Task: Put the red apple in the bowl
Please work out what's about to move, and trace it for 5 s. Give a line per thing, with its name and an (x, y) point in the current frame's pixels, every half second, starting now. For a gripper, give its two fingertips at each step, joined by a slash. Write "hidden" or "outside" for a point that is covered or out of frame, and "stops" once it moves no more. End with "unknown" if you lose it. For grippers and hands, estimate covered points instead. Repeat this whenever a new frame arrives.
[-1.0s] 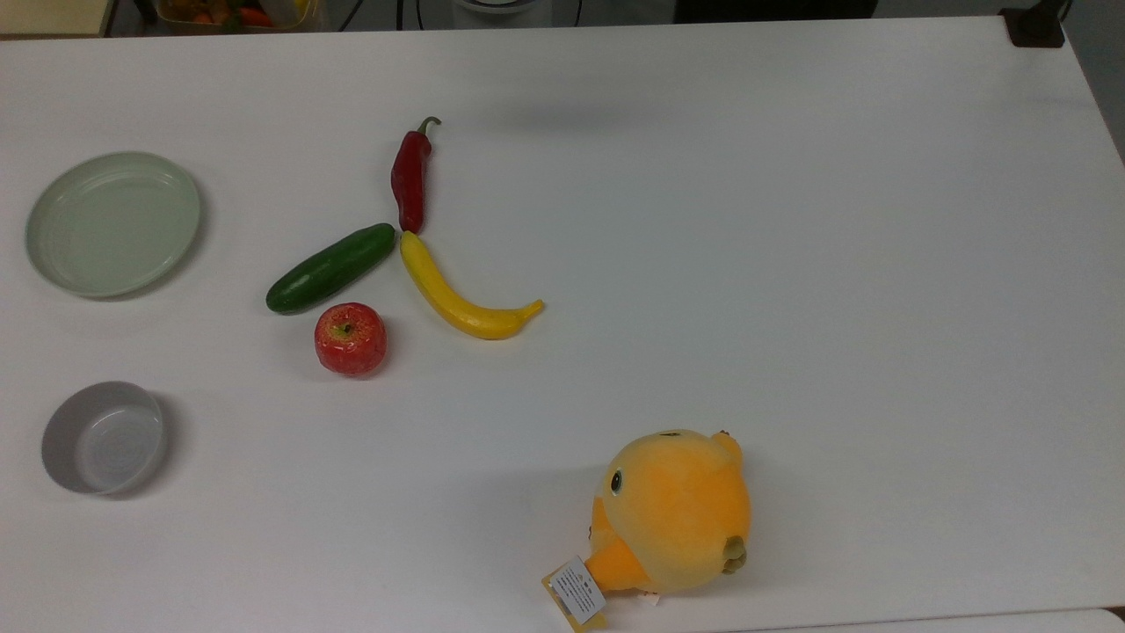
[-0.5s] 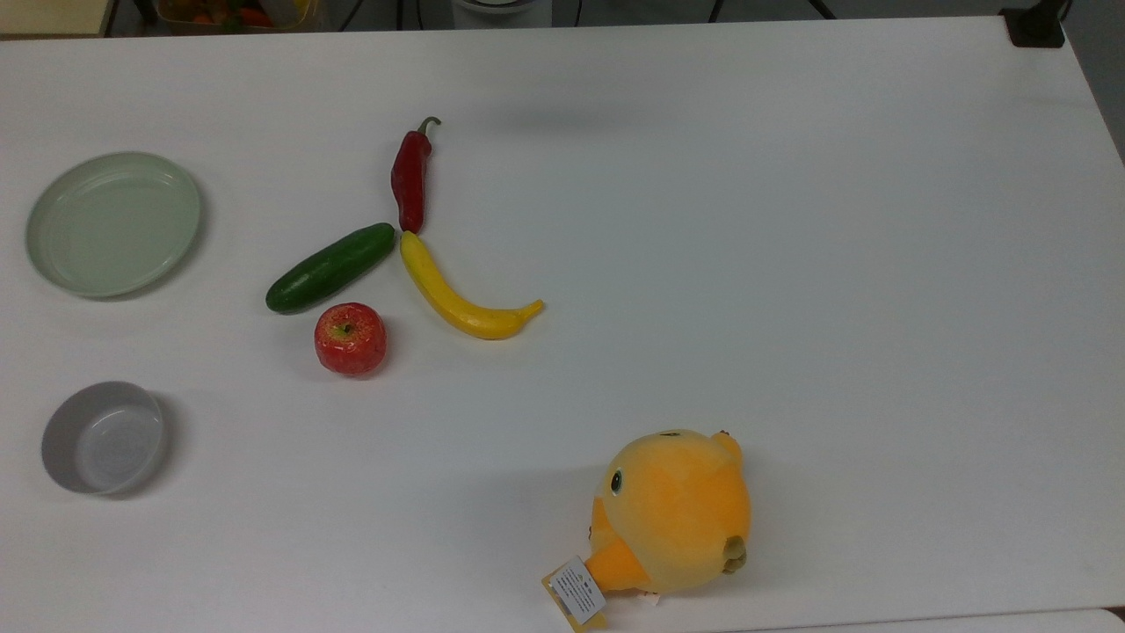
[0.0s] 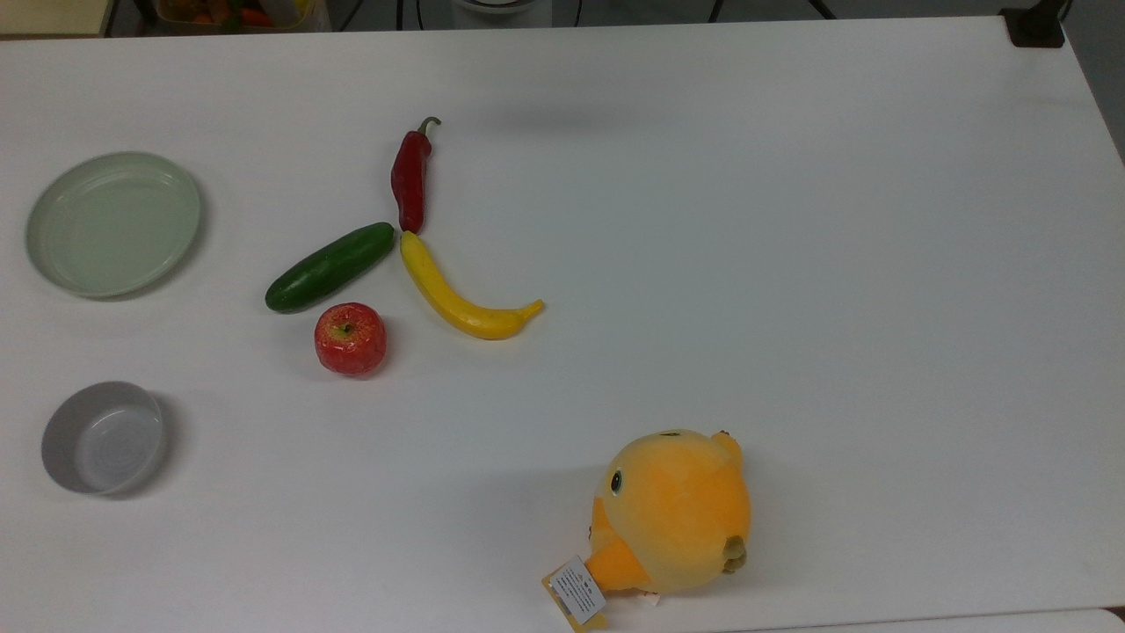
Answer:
red apple: (352, 339) (352, 339) (352, 339) (352, 339) (352, 339) (352, 339) (352, 339) (350, 339) (350, 339) (329, 334) (247, 304)
black two-finger gripper: outside outside (281, 125)/(395, 124) (258, 234)/(363, 236) (267, 297)/(366, 299) (290, 328)/(383, 329) (303, 342)/(392, 343) (309, 346)/(389, 347) (313, 346)/(387, 348) (290, 341)/(367, 343) (204, 308)/(288, 316)

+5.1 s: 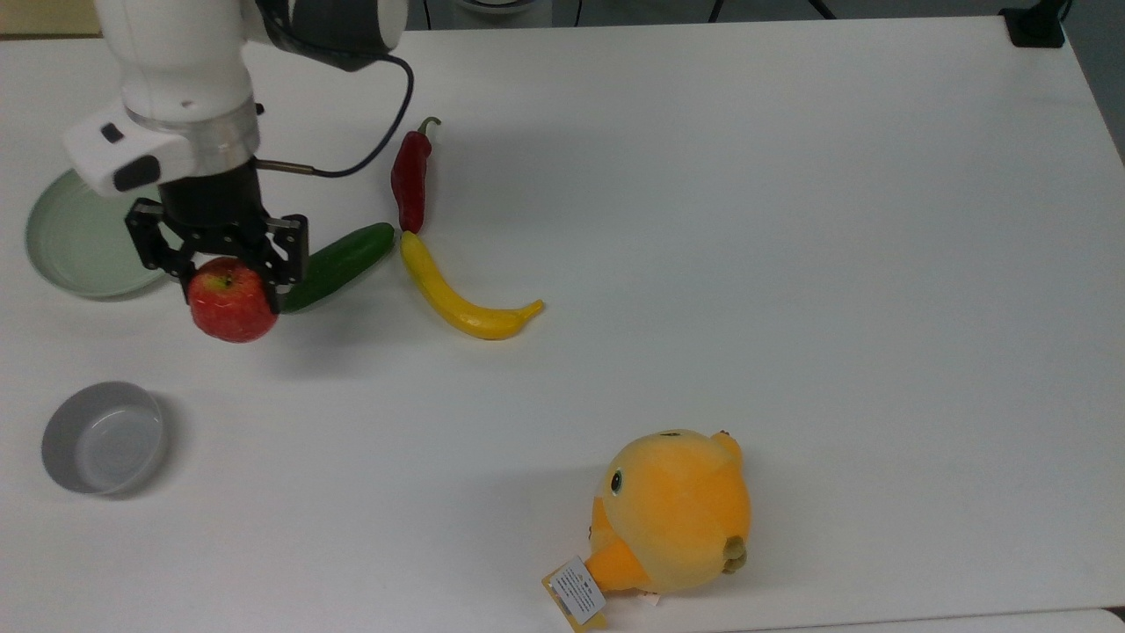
red apple: (234, 299) (155, 301) (89, 340) (80, 396) (98, 418) (104, 432) (93, 443) stops
black two-finger gripper: (190, 302)/(276, 311) (108, 302)/(199, 317) (44, 336)/(130, 357) (40, 389)/(119, 413) (56, 406)/(137, 430) (58, 405)/(148, 431) (34, 391)/(126, 418) (3, 297)/(84, 324) (25, 95)/(142, 118) outside outside

